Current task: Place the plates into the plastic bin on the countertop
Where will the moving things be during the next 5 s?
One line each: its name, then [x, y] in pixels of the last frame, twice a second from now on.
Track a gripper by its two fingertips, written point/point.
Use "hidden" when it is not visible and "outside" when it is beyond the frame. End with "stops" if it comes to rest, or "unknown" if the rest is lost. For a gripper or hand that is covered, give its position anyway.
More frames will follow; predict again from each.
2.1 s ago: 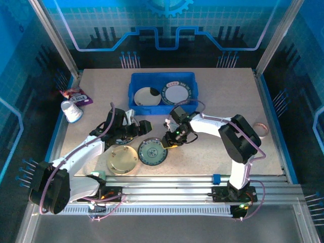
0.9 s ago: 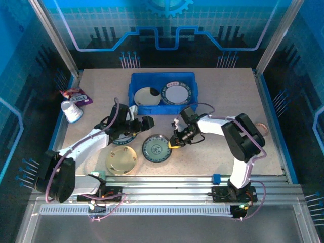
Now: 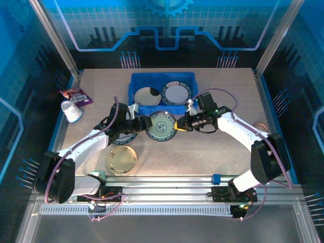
green patterned plate: [161, 126] [164, 124] [162, 110] [159, 98] [155, 92] [149, 92] [149, 95] [148, 97] stops
robot's left gripper: [146, 125]/[153, 123] [153, 123]/[153, 123] [145, 125]/[155, 120] [143, 124]/[154, 119] [140, 124]/[151, 119] [138, 125]/[148, 119] [137, 125]/[148, 120] [136, 126]/[147, 120] [137, 127]/[148, 120] [134, 125]/[145, 119] [129, 125]/[140, 118]
robot's right gripper: [176, 128]/[176, 128] [171, 118]/[174, 120] [174, 108]/[174, 109] [170, 94]/[170, 95] [164, 89]/[165, 89] [158, 89]/[158, 89] [154, 90]/[158, 92] [157, 93]/[163, 94] [158, 94]/[163, 95] [150, 105]/[156, 106] [146, 138]/[150, 138]

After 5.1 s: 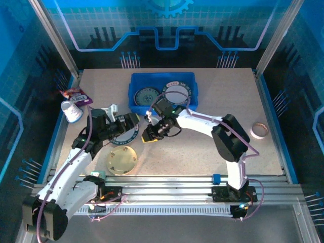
cream floral plate: [122, 159] [122, 159] [122, 159] [122, 159] [127, 158] [137, 148] [146, 133] [154, 119] [155, 102] [152, 85] [150, 88]
robot's left gripper: [128, 125]/[139, 118] [123, 129]/[134, 122] [123, 132]/[133, 125] [122, 133]/[132, 125] [122, 134]/[132, 125] [122, 130]/[133, 123] [138, 129]/[141, 127] [143, 123]/[143, 123] [135, 124]/[145, 118] [128, 124]/[137, 116] [126, 124]/[136, 117]
robot's right gripper: [144, 142]/[148, 141] [136, 154]/[141, 154] [135, 155]/[138, 155] [133, 156]/[135, 156] [137, 156]/[137, 156] [158, 143]/[158, 143] [165, 127]/[165, 127] [165, 120]/[167, 120] [169, 93]/[169, 94] [162, 86]/[163, 86] [160, 90]/[160, 90]

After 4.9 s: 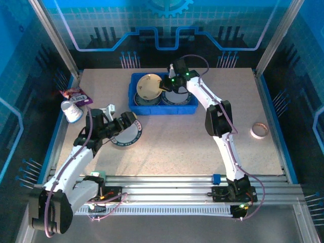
cream floral plate: [150, 87] [150, 92] [150, 94] [150, 94] [149, 95] stops
robot's left gripper: [126, 124]/[136, 117] [126, 125]/[136, 117] [126, 125]/[136, 117] [126, 127]/[136, 119] [126, 128]/[136, 120] [126, 128]/[136, 120] [120, 132]/[131, 123] [112, 140]/[123, 129] [108, 147]/[115, 138] [113, 144]/[116, 138] [113, 142]/[116, 138]
robot's right gripper: [159, 88]/[160, 88] [158, 92]/[160, 93] [159, 92]/[164, 93] [158, 91]/[162, 92] [157, 93]/[160, 94] [160, 83]/[163, 84] [165, 110]/[170, 110] [168, 129]/[174, 129] [168, 131]/[173, 131] stops

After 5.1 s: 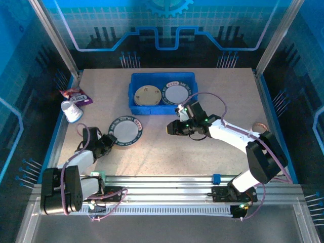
white plate with dark lettered rim: [126, 131] [132, 132] [138, 132] [149, 132] [158, 128] [159, 124] [163, 106] [167, 91] [173, 91] [177, 92] [177, 93]
robot's left gripper: [114, 142]/[116, 139] [114, 138]/[114, 138] [115, 139]/[116, 139] [134, 135]/[135, 135] [141, 129]/[141, 129] [145, 123]/[145, 123] [147, 102]/[148, 101] [155, 89]/[155, 89] [161, 90]/[161, 90] [165, 89]/[169, 87] [158, 92]/[172, 87]
robot's right gripper: [167, 131]/[172, 131] [167, 131]/[172, 131] [171, 125]/[175, 125] [168, 121]/[174, 123] [172, 123]/[172, 124] [174, 123]/[174, 123] [196, 109]/[200, 114] [210, 111]/[213, 116] [211, 113]/[214, 118] [210, 116]/[214, 122] [210, 117]/[214, 122]

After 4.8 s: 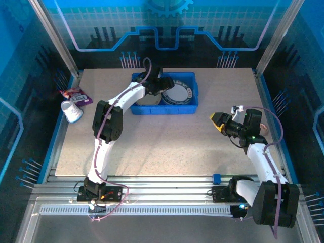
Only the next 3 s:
robot's left gripper: [162, 90]/[171, 85] [157, 91]/[172, 87] [135, 96]/[154, 98] [96, 114]/[114, 111] [100, 117]/[117, 115] [100, 114]/[117, 112] [100, 114]/[117, 112]
robot's right gripper: [210, 117]/[214, 122] [209, 118]/[213, 123] [204, 112]/[220, 113] [205, 118]/[224, 116] [219, 117]/[238, 119] [215, 121]/[232, 121] [211, 111]/[228, 110]

